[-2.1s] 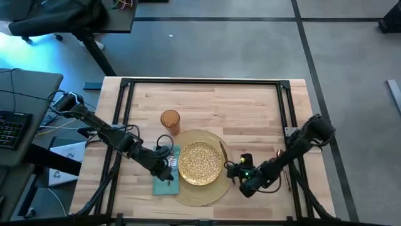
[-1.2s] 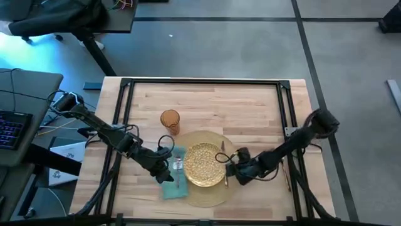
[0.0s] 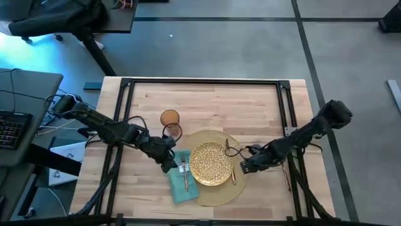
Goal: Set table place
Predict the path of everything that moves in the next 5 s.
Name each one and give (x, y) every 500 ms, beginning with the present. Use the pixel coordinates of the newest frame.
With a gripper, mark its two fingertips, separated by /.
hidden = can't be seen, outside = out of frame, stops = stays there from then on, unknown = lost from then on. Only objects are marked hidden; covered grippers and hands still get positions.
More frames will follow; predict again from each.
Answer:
round woven placemat: (212, 168) (205, 168) stops
yellow patterned plate: (211, 164) (205, 164) (202, 164) stops
teal napkin: (183, 176) (175, 173) (171, 171) stops
copper fork with tag: (185, 173) (178, 170) (175, 167) stops
copper knife: (231, 161) (225, 163) (222, 166) stops
copper spoon: (284, 169) (284, 169) (284, 169) (284, 169) (284, 169) (260, 169) (258, 170) (257, 171) (241, 169) (230, 166) (227, 165)
left gripper: (176, 168)/(177, 166) (168, 170)/(169, 168) (165, 168)/(166, 166) stops
right gripper: (243, 171)/(244, 173) (233, 177)/(234, 179) (252, 173)/(254, 176) (268, 168)/(272, 169) (278, 161)/(284, 162) (259, 163)/(263, 163) (257, 164)/(260, 165) (254, 166)/(257, 167) (239, 164)/(242, 165) (228, 163)/(231, 163) (225, 162)/(229, 163)

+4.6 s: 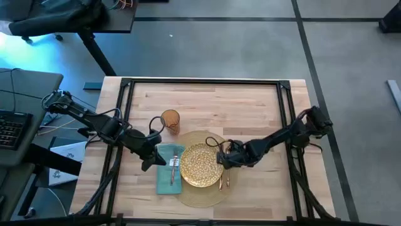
left gripper: (165, 166)/(166, 164) (165, 166)/(166, 164) (166, 165)/(167, 163) (172, 156)/(173, 154) (176, 147)/(177, 146) (177, 138)/(178, 136) (180, 132)/(180, 130) (172, 129)/(172, 127) (160, 130)/(160, 128) (155, 133)/(155, 131) (158, 131)/(158, 129)
right gripper: (226, 163)/(229, 163) (224, 162)/(228, 163) (229, 159)/(232, 161) (245, 143)/(246, 146) (260, 129)/(260, 131) (259, 127)/(259, 129) (253, 128)/(254, 130) stops

